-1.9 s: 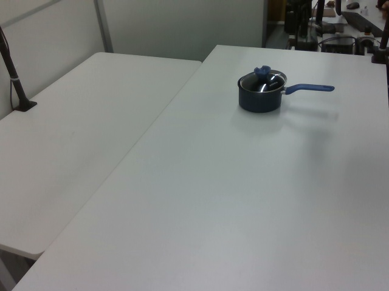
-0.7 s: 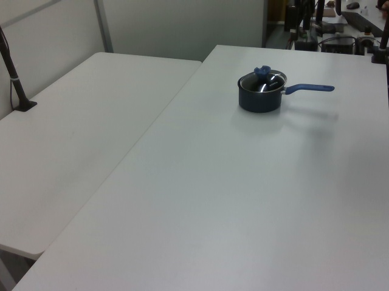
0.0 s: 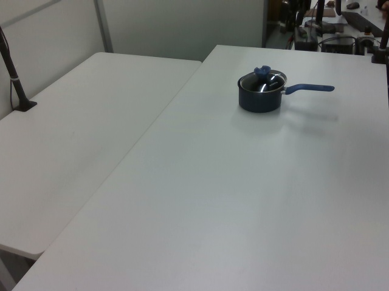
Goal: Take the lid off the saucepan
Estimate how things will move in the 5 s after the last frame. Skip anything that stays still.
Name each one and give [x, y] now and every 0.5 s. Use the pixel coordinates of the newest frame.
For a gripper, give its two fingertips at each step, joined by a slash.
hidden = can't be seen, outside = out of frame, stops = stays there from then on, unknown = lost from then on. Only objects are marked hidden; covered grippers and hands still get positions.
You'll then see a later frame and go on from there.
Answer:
gripper: [299, 24]/[284, 32] [291, 40]/[272, 45] [285, 50]/[262, 53] [279, 57]/[258, 62] [279, 62]/[258, 67] [275, 72]/[255, 79] [272, 64]/[254, 69] [272, 63]/[253, 69] [271, 68]/[252, 75] [269, 70]/[254, 75] [268, 69]/[254, 74]

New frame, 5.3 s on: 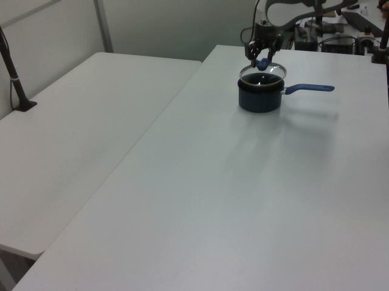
glass lid with blue knob: [263, 73] [261, 69] [254, 74] [253, 90] [264, 99] [267, 99] [280, 100] [291, 116] [285, 135] [281, 147] [279, 151]
gripper: [268, 63]/[254, 67] [267, 58]/[253, 62] [259, 61]/[245, 66] [256, 78]/[243, 85] [265, 87]/[254, 95] [268, 87]/[257, 96] [276, 86]/[267, 94] [292, 106]/[285, 116] [287, 118]/[279, 127] [282, 135]/[272, 145] [281, 138]/[272, 147]

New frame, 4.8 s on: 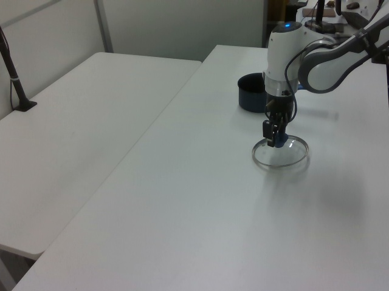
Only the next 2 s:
gripper: [281, 137]/[272, 146] [280, 140]/[272, 150] [282, 142]/[272, 155] [288, 124]/[275, 139] [300, 69]/[290, 80]

